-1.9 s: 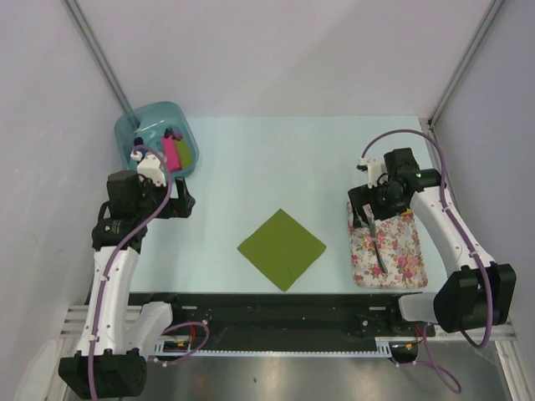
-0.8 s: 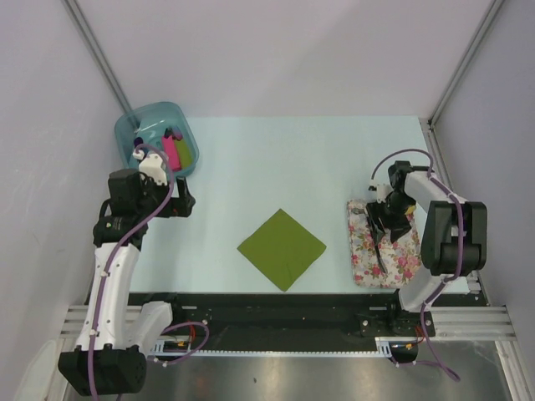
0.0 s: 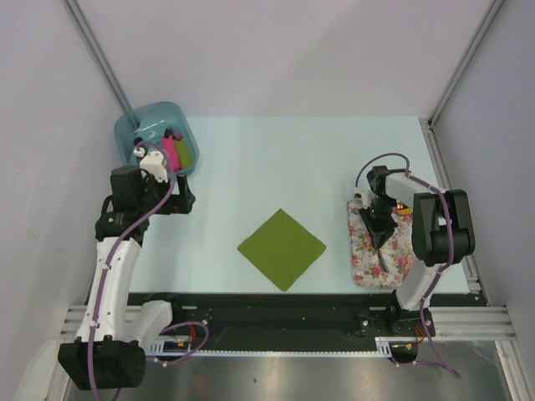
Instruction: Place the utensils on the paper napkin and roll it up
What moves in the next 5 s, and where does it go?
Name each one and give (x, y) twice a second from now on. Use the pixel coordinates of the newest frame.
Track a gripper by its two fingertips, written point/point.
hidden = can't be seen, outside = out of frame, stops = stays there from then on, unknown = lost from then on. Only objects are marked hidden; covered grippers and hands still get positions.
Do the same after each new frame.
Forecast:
silver table knife: (375, 240) (375, 238) (371, 231) (370, 230) (367, 220) (353, 210) (305, 209) (284, 216) (281, 224) (284, 229) (285, 231)
robot's left gripper: (164, 196)/(193, 197) (163, 195)/(192, 196) (163, 195)/(192, 196) (163, 195)/(192, 196) (161, 193)/(191, 193) (159, 193)/(188, 191) (149, 194)/(178, 187) stops
robot's right gripper: (375, 247)/(378, 246) (375, 245)/(377, 245) (369, 235)/(373, 234) (368, 236)/(375, 234) (369, 230)/(369, 230) (357, 213)/(357, 213) (305, 206)/(305, 206) (284, 220)/(284, 220) (282, 230)/(282, 230) (285, 234)/(285, 234) (279, 235)/(289, 236)

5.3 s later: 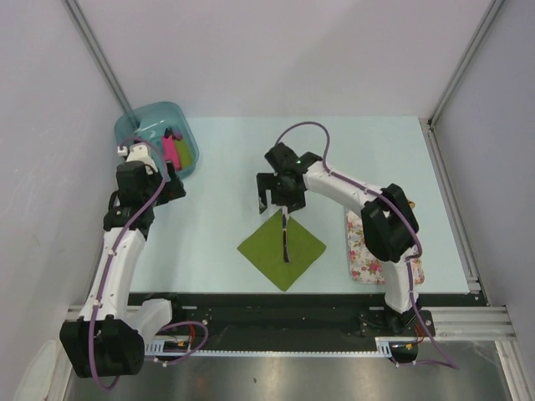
shiny gold spoon: (384, 207) (384, 207) (384, 207) (384, 207) (383, 209) (387, 217) (366, 210) (318, 194) (285, 223) (275, 232) (279, 232)
robot's left gripper: (152, 192)/(180, 183) (172, 178)/(200, 181) (173, 178)/(200, 180) (172, 180)/(199, 181) (171, 181)/(198, 181) (171, 181)/(198, 182) (172, 181)/(199, 182) (171, 181)/(198, 181) (173, 184)/(199, 183) stops
robot's right gripper: (262, 211)/(288, 211) (341, 187)/(364, 183) (393, 196)/(408, 204) (386, 204)/(400, 211) (382, 207)/(395, 212) (392, 216)/(392, 216) (392, 210)/(392, 210) (316, 184)/(316, 184) (284, 214)/(284, 214) (276, 227)/(276, 227) (277, 224)/(277, 224)

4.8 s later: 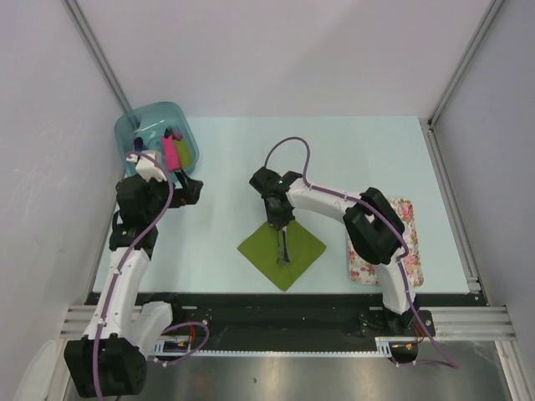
robot's left gripper: (175, 184)/(200, 182) (175, 185)/(201, 182) (176, 186)/(201, 184) (195, 190)/(216, 205) (260, 262)/(257, 285) (286, 290)/(282, 301) (291, 288)/(288, 297) (288, 286)/(288, 290) (290, 277)/(290, 277) (287, 249)/(287, 249) (284, 243)/(284, 243)
robot's right gripper: (278, 228)/(278, 228) (280, 224)/(280, 224) (279, 225)/(283, 224) (262, 207)/(286, 201) (298, 225)/(314, 224) (298, 222)/(313, 222) (298, 220)/(312, 222) (299, 219)/(312, 221) (299, 220)/(313, 221) (302, 225)/(309, 228) (300, 236)/(304, 239)

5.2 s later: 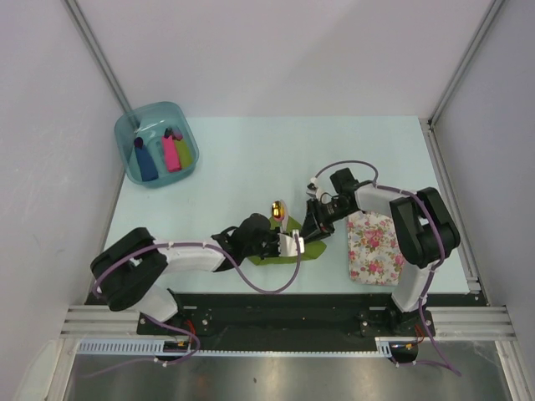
robot's left gripper: (284, 241)/(284, 241) (286, 239)/(286, 239) (287, 237)/(287, 237) (283, 238)/(283, 238) (284, 234)/(284, 236) (270, 232)/(277, 243) (269, 244)/(275, 249) (267, 251)/(267, 251) (271, 240)/(274, 241) (273, 256)/(274, 256) (270, 257)/(270, 257)
robot's right gripper: (298, 240)/(302, 242) (294, 249)/(297, 251) (294, 250)/(296, 251) (294, 251)/(296, 252) (294, 254)/(295, 255) (294, 255)/(295, 255) (293, 254)/(293, 254) (294, 255)/(295, 255) stops

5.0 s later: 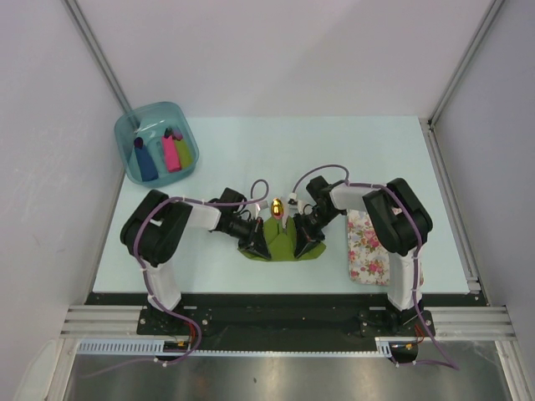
robot's right gripper: (296, 256)/(297, 256) (307, 262)/(308, 262) (297, 244)/(299, 245) (300, 249)/(302, 249) (316, 233)/(330, 234) (306, 246)/(316, 249) (308, 235)/(314, 241) (312, 243)/(320, 247) (310, 246)/(321, 252) (316, 242)/(323, 245) (311, 240)/(325, 244)

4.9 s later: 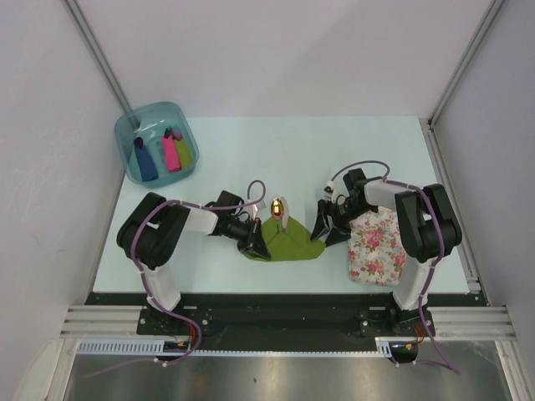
green paper napkin: (283, 240) (280, 240) (277, 240) (275, 240) (272, 240) (272, 240) (275, 240) stops
robot's right gripper: (312, 240)/(325, 245) (303, 243)/(314, 247) (301, 235)/(307, 240) (298, 240)/(301, 243) (287, 239)/(291, 243) (281, 236)/(286, 242) (297, 242)/(303, 245) (314, 227)/(318, 229) (301, 243)/(313, 244) (292, 239)/(303, 242) (288, 232)/(295, 239)

